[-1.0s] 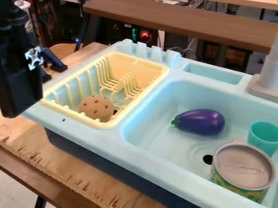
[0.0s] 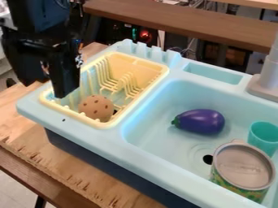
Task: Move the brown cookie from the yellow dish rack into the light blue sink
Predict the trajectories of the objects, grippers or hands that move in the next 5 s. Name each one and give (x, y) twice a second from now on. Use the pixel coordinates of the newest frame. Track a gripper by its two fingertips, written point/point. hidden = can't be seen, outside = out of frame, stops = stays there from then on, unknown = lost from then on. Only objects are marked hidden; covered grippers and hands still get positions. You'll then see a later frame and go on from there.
brown spotted cookie: (96, 109) (96, 109) (96, 109) (96, 109) (96, 109) (96, 109) (94, 104) (96, 97) (134, 111) (171, 125) (178, 134)
black robot gripper: (60, 96)/(26, 84) (72, 92)/(43, 80) (85, 89)/(60, 77) (93, 95)/(70, 82) (97, 107)/(74, 94) (103, 111)/(82, 98) (104, 108)/(84, 95) (106, 100)/(87, 87) (144, 116)/(124, 101) (181, 132)/(161, 115) (188, 141)/(168, 124)

